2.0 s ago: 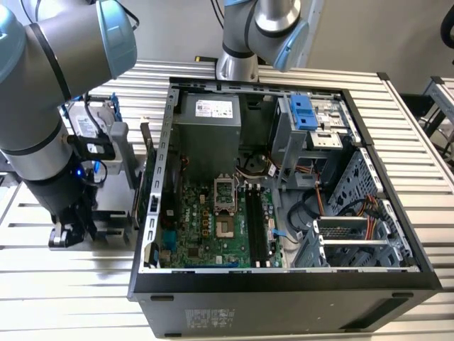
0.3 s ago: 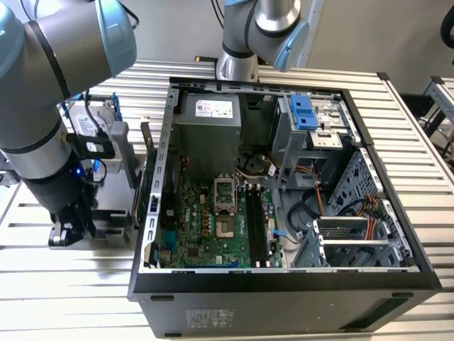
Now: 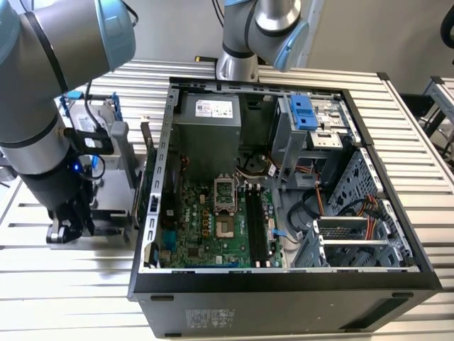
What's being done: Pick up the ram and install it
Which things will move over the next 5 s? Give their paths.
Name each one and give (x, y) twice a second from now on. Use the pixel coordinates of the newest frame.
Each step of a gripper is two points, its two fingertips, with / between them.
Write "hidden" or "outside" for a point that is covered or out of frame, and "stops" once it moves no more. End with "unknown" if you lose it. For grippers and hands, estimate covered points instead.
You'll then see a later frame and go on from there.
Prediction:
RAM stick: (87, 227) (85, 223) (81, 218) (78, 215) (76, 212) (73, 208) (71, 203) (68, 199) (66, 194) (63, 189) (61, 184)
gripper: (35, 276)/(35, 276) (31, 273)/(31, 273) (28, 270)/(28, 270) (25, 267)/(25, 267) (22, 264)/(22, 264) (19, 260)/(19, 260) (16, 257)/(16, 257) (12, 254)/(12, 254) (9, 251)/(9, 251) (5, 247)/(5, 247) (2, 243)/(2, 243)

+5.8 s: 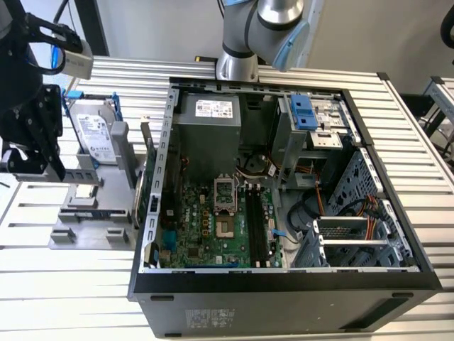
RAM stick: (57, 175) (53, 170) (50, 165) (48, 160) (46, 156) (43, 152) (40, 147) (37, 143) (34, 139) (32, 136) (31, 135)

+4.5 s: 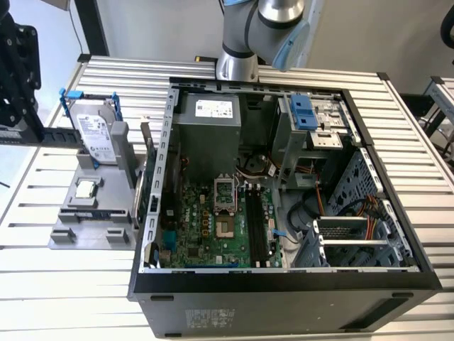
RAM stick: (32, 136) (31, 135) (32, 134) (34, 134) (41, 135) (48, 135) (53, 135) (55, 135) (59, 135) (64, 134) (73, 135)
gripper: outside outside outside outside outside outside outside outside (6, 194)/(6, 194) (15, 191)/(15, 191) (29, 187)/(29, 187)

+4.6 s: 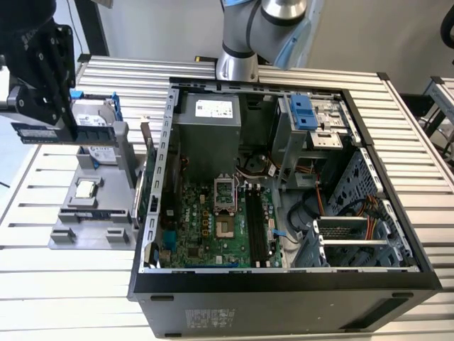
RAM stick: (65, 134) (75, 135) (84, 135) (92, 136) (100, 136) (108, 136) (115, 136) (122, 136) (128, 136) (136, 136) (143, 136)
gripper: (18, 190)/(18, 190) (31, 186)/(31, 186) (43, 182)/(43, 182) (54, 179)/(54, 179) (65, 176)/(65, 176) (74, 173)/(74, 173) (84, 170)/(84, 170) (92, 167)/(92, 167) (101, 164)/(101, 164) (110, 161)/(110, 161) (118, 159)/(118, 159)

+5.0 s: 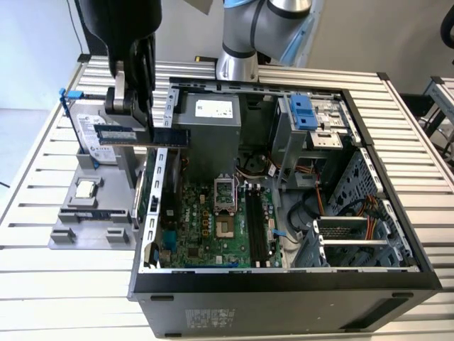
RAM stick: (143, 136) (150, 136) (157, 137) (164, 137) (170, 137) (177, 137) (183, 137) (188, 137) (193, 137) (200, 137) (209, 137)
gripper: (118, 159)/(118, 159) (126, 156)/(126, 156) (133, 154)/(133, 154) (141, 152)/(141, 152) (148, 150)/(148, 150) (154, 148)/(154, 148) (161, 146)/(161, 146) (166, 144)/(166, 144) (170, 143)/(170, 143) (173, 142)/(173, 142) (188, 137)/(188, 137)

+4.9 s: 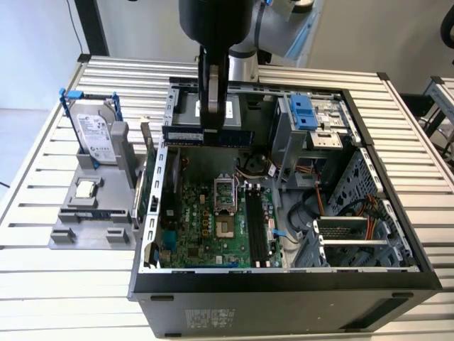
RAM stick: (208, 137) (216, 138) (224, 138) (232, 138) (238, 138) (243, 138) (248, 138) (253, 139) (258, 139) (262, 139) (268, 139)
gripper: (186, 138)/(186, 138) (194, 135)/(194, 135) (201, 133)/(201, 133) (207, 131)/(207, 131) (213, 129)/(213, 129) (218, 128)/(218, 128) (222, 127)/(222, 127) (226, 125)/(226, 125) (229, 124)/(229, 124) (233, 123)/(233, 123) (237, 122)/(237, 122)

